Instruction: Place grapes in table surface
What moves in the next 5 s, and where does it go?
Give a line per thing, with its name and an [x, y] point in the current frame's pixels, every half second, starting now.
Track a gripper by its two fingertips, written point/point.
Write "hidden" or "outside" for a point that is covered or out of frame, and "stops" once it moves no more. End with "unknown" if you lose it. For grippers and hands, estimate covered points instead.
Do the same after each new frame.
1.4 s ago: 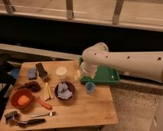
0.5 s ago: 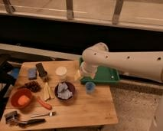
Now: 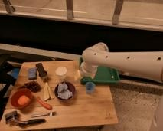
robot's right gripper: [77, 80]/[93, 77] [77, 79]/[93, 77] [76, 80]/[91, 76] [59, 78]/[74, 72] [47, 77]/[63, 71] [45, 78]/[60, 72] [29, 79]/[45, 72] [20, 88]/[36, 80] [19, 87]/[35, 79] [24, 86]/[39, 78] [24, 86]/[38, 78]

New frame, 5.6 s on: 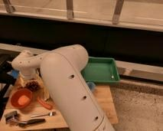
bunch of dark grapes: [32, 87] [32, 87] [31, 87] [31, 87] [32, 84] [42, 80] [53, 77] [66, 75] [71, 77] [68, 81] [63, 82]
white cup: hidden hidden hidden hidden hidden hidden [63, 73] [69, 71] [72, 70] stops
robot's right gripper: [25, 85]/[40, 78] [27, 85]/[42, 78] [30, 85]/[41, 80] [35, 84]/[36, 84] [36, 80]/[37, 79] [44, 78]/[45, 77] [56, 73]/[57, 73] [70, 71]/[71, 71] [73, 73]/[74, 73] [71, 78]/[72, 78] [64, 78]/[65, 78]

